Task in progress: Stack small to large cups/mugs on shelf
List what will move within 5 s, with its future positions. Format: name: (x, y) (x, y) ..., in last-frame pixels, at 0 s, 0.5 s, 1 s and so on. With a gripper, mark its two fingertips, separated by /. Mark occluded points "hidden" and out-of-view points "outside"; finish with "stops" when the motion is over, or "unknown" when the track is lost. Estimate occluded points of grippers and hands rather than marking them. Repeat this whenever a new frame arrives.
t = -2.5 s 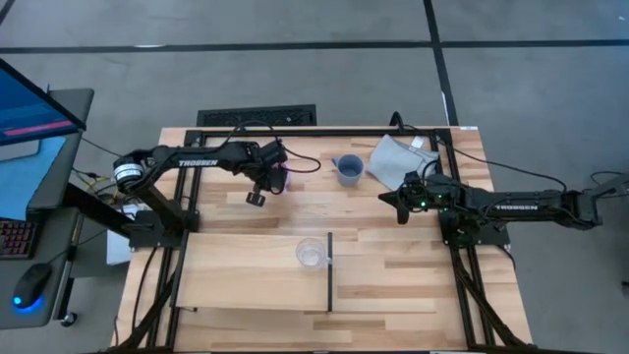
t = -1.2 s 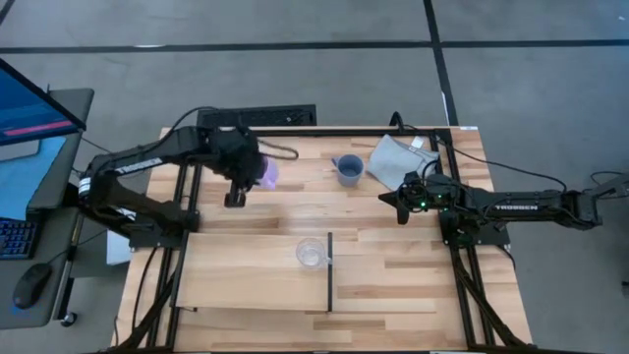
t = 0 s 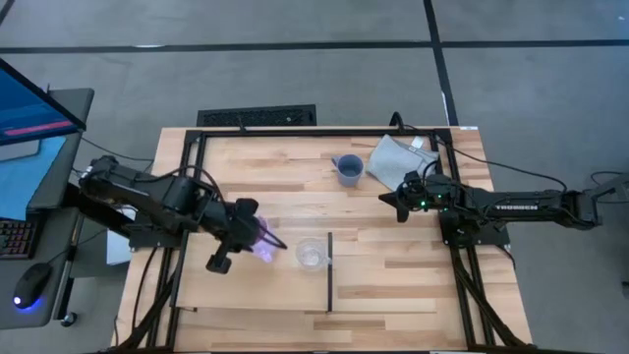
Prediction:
purple mug: (257, 239) (259, 247) (262, 254) (262, 255) stops
robot's left gripper: (253, 249)/(253, 249) (256, 256)/(256, 256) (258, 268)/(258, 268) (256, 264)/(256, 264) (262, 267)/(262, 267) (263, 271)/(262, 274) (261, 273)/(259, 278) (261, 273)/(259, 278) (263, 268)/(257, 283) (264, 263)/(256, 283) (266, 258)/(258, 278)

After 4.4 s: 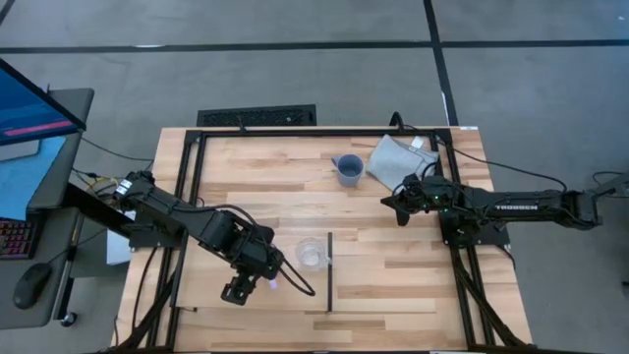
robot's left gripper: (263, 266)/(255, 285) (264, 259)/(256, 279) (263, 236)/(257, 258) (246, 188)/(248, 211) (207, 140)/(214, 163) (184, 126)/(195, 143) (183, 139)/(195, 151) (180, 141)/(191, 150) (180, 137)/(190, 144) (186, 138)/(189, 149) (202, 151)/(207, 166)

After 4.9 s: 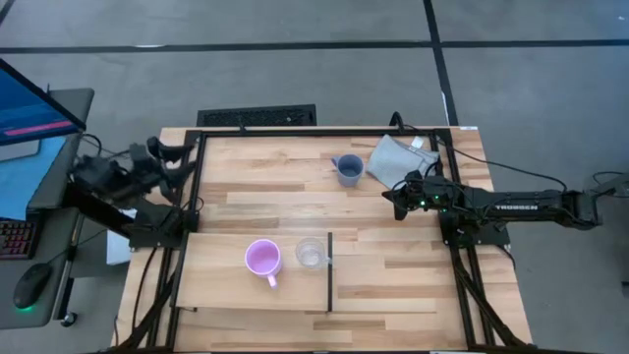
robot's left gripper: (196, 146)/(201, 160) (218, 168)/(223, 184) (226, 180)/(230, 194) (227, 181)/(232, 195) (226, 179)/(231, 193) (218, 168)/(227, 181) stops
robot's right gripper: (381, 194)/(382, 194) (381, 193)/(381, 193) (380, 192)/(380, 191) (379, 188)/(379, 188) (378, 171)/(378, 170) (365, 173)/(365, 172) (354, 165)/(355, 163) (351, 171)/(355, 164) (351, 176)/(355, 165) (355, 179)/(358, 171) (347, 181)/(349, 174)

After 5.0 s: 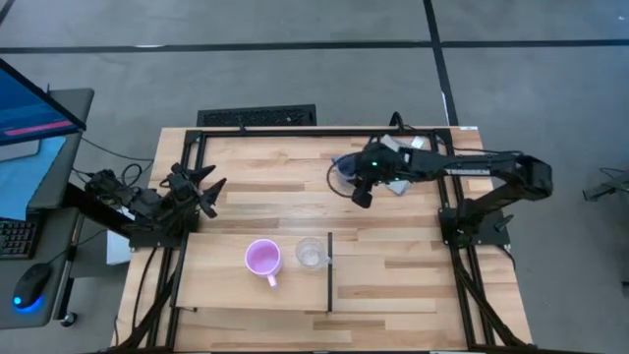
blue-gray mug: (349, 170) (349, 170) (349, 170) (351, 169) (346, 169) (340, 169) (328, 168) (311, 171) (296, 175) (296, 181) (295, 182)
robot's right gripper: (347, 181)/(349, 174) (345, 182)/(346, 175) (348, 181)/(350, 175) (347, 178)/(347, 176) (344, 180)/(344, 180) (336, 180)/(336, 180) (328, 179)/(328, 178) (307, 175)/(307, 174) (296, 185)/(296, 185) (296, 195)/(296, 194) (295, 197)/(295, 196)

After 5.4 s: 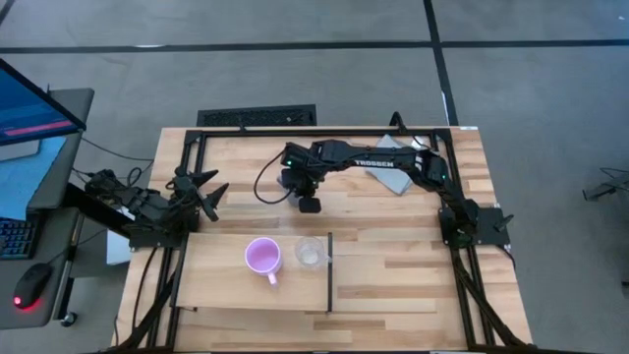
robot's right gripper: (295, 197)/(295, 196) (295, 197)/(295, 197) (295, 200)/(295, 199) (292, 205)/(292, 204) (291, 207)/(291, 203) (291, 209)/(290, 201) (287, 207)/(285, 196) (287, 196)/(285, 186) (299, 170)/(299, 164) (318, 151)/(318, 147) (296, 139)/(296, 136)

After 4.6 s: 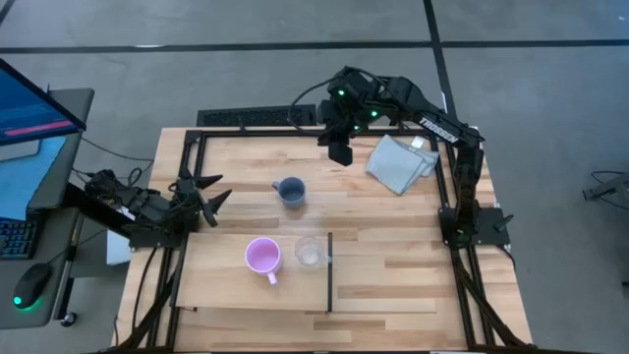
robot's right gripper: (319, 147)/(319, 142) (296, 145)/(297, 143) (311, 152)/(311, 151) (334, 158)/(334, 157) (359, 167)/(359, 165) (377, 175)/(377, 174) (385, 176)/(386, 174) (390, 173)/(390, 172) stops

